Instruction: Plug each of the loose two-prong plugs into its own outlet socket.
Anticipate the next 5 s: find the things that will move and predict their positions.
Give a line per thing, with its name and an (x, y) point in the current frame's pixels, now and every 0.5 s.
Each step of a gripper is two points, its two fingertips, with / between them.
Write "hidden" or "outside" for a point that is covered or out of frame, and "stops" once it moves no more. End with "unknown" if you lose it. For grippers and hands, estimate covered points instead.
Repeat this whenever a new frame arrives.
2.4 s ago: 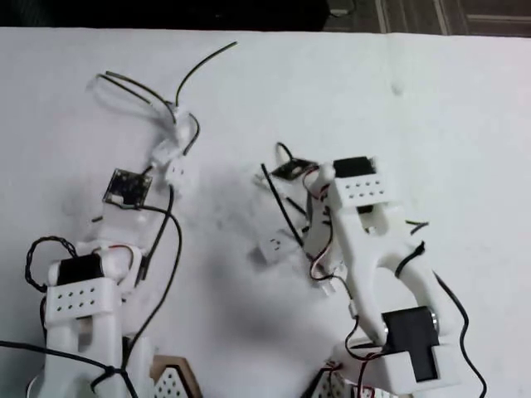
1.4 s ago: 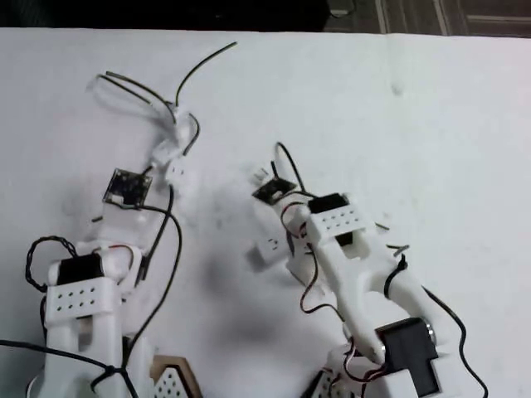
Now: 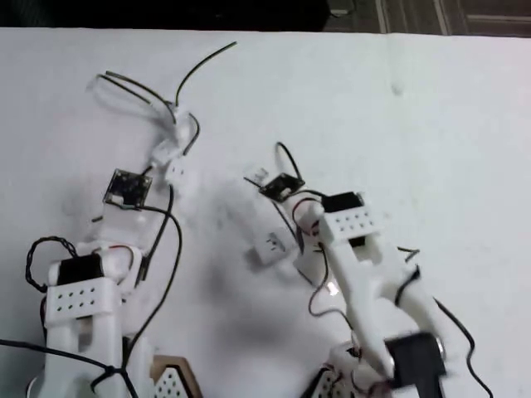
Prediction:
white two-prong plug with curved black cord: (296, 238) (283, 232) (270, 226) (252, 241) (248, 247) (255, 252) (309, 230) (367, 211) (395, 210) stops
white outlet socket with black cord: (281, 243) (281, 243) (281, 243) (281, 243) (281, 243) (281, 243) (281, 243) (281, 243) (281, 243) (277, 237) (265, 224)
left gripper: (131, 245)/(144, 251) (144, 225)/(156, 229) (156, 204)/(168, 206) (203, 220)/(213, 224) (238, 239)/(244, 248) (235, 244)/(239, 250) (217, 235)/(233, 247) (221, 231)/(243, 252) (252, 236)/(271, 260) (259, 231)/(277, 253) (255, 218)/(270, 236)
right gripper: (300, 251)/(310, 244) (288, 258)/(299, 250) (276, 265)/(288, 256) (255, 274)/(266, 265) (241, 280)/(251, 270) (241, 281)/(251, 271) (287, 250)/(300, 244) (340, 224)/(356, 222) (370, 221)/(386, 220) stops

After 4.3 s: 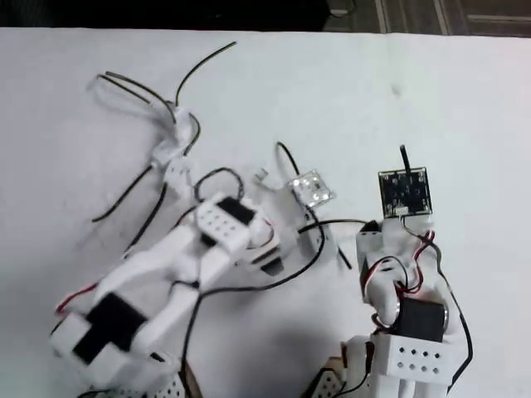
white outlet socket with black cord: (281, 243) (270, 229) (248, 207) (246, 216) (246, 220) (246, 220) (243, 218) (234, 213) (233, 227) (235, 232) (245, 235)
left gripper: (261, 236)/(280, 260) (257, 223)/(273, 243) (234, 200)/(252, 218) (224, 200)/(248, 220) (229, 203)/(252, 224) (239, 219)/(257, 239) (231, 216)/(249, 241) (211, 208)/(230, 240) (210, 210)/(235, 244) (208, 212)/(234, 247) (225, 225)/(249, 265)

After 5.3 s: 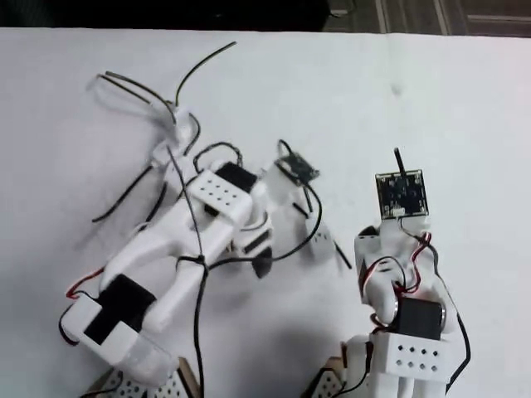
white two-prong plug with curved black cord: (395, 212) (395, 212) (395, 212) (395, 212) (395, 212) (393, 212) (383, 212) (373, 212) (300, 231) (263, 240) (251, 244)
white outlet socket with black cord: (252, 236) (236, 231) (220, 226) (217, 222) (231, 225) (263, 246) (259, 249) stops
left gripper: (238, 235)/(261, 278) (217, 221)/(244, 258) (196, 208)/(227, 239) (195, 213)/(220, 237) (212, 231)/(226, 249) (238, 242)/(250, 260) (210, 212)/(224, 226) (182, 182)/(197, 192) (147, 211)/(158, 217) (134, 225)/(144, 229) (136, 228)/(148, 233)
right gripper: (370, 226)/(386, 225) (370, 226)/(386, 225) (370, 226)/(386, 225) (370, 226)/(386, 225) (370, 226)/(386, 225) (368, 226)/(384, 225) (358, 227)/(374, 225) (348, 228)/(364, 226) (274, 249)/(288, 242) (241, 257)/(254, 249) (235, 258)/(248, 249)

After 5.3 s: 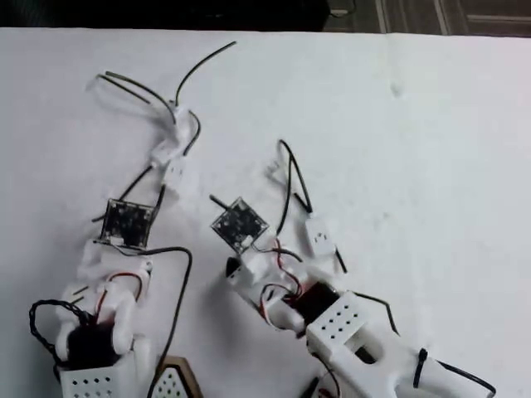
white two-prong plug with curved black cord: (243, 246) (246, 250) (246, 251) (237, 242) (246, 243) (248, 246) (249, 250) (251, 253) (257, 234) (239, 215) (220, 201)
white outlet socket with black cord: (258, 247) (259, 248) (260, 250) (255, 249) (264, 242) (263, 245) (262, 247) (261, 250) (261, 250) (253, 220) (231, 201)
left gripper: (138, 231)/(149, 235) (138, 231)/(149, 235) (138, 231)/(149, 235) (138, 231)/(149, 235) (137, 230)/(163, 234) (166, 235)/(192, 245) (196, 240)/(221, 256) (226, 245)/(251, 267) (244, 254)/(263, 277) (235, 233)/(251, 250) (206, 199)/(227, 214)
right gripper: (231, 258)/(244, 250) (233, 262)/(247, 253) (234, 265)/(247, 255) (230, 262)/(243, 253) (229, 256)/(255, 240) (264, 253)/(289, 240) (300, 250)/(324, 241) (335, 247)/(358, 242) (338, 247)/(362, 243) stops

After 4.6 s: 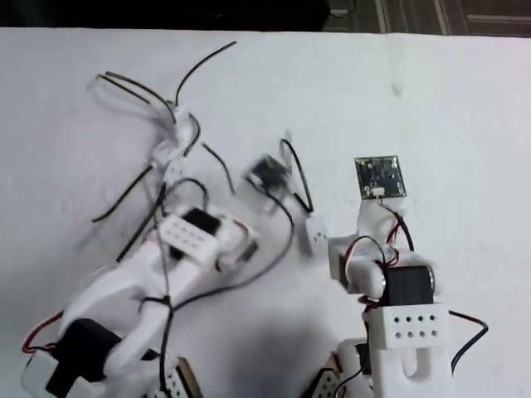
white two-prong plug with curved black cord: (236, 211) (216, 199) (200, 188) (197, 187) stops
white outlet socket with black cord: (251, 214) (226, 198) (206, 185) stops
white outlet socket with black cord: (315, 226) (315, 226) (315, 226) (315, 226) (314, 224) (309, 219) (261, 216) (217, 243) (217, 270) (222, 276) (222, 276)
left gripper: (233, 229)/(248, 245) (199, 192)/(222, 206) (170, 164)/(201, 178) (162, 177)/(200, 191) (156, 197)/(197, 210) (152, 228)/(192, 241) (147, 236)/(187, 251) (143, 232)/(184, 250) (146, 234)/(186, 255) (144, 235)/(182, 264) (149, 231)/(174, 270)
right gripper: (340, 247)/(364, 243) (341, 246)/(365, 242) (335, 240)/(359, 235) (306, 211)/(329, 205) (290, 192)/(310, 185) (294, 186)/(309, 181) (261, 217)/(274, 210) (242, 239)/(268, 221) (254, 242)/(290, 219) (281, 241)/(319, 223) (327, 233)/(365, 227)

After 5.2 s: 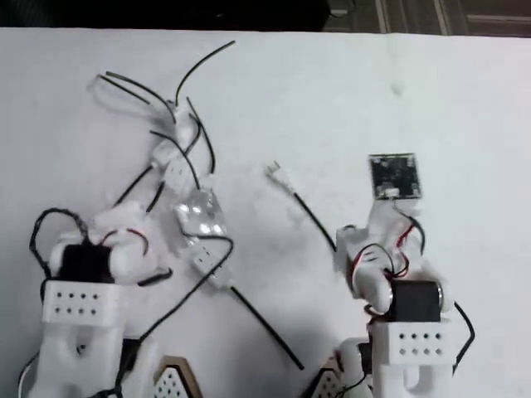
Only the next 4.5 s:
white outlet socket with black cord: (222, 276) (222, 276) (222, 276) (221, 269) (247, 241) (253, 240) (247, 245) stops
white two-prong plug with straight black cord: (291, 190) (291, 190) (291, 190) (291, 190) (291, 190) (291, 190) (291, 190) (291, 190) (298, 185) (311, 175)
left gripper: (154, 228)/(172, 271) (200, 236)/(202, 286) (210, 247)/(208, 292) (214, 252)/(212, 278) (233, 235)/(245, 258) (235, 231)/(261, 271) (193, 228)/(226, 252) (161, 238)/(200, 255) (152, 246)/(192, 262) (152, 246)/(192, 263)
right gripper: (348, 230)/(386, 230) (360, 225)/(395, 230) (362, 224)/(397, 230) (360, 226)/(396, 231) (360, 226)/(396, 231) (360, 226)/(396, 231) (329, 227)/(363, 221) (307, 224)/(337, 214) (308, 219)/(328, 211) (322, 209)/(333, 205)

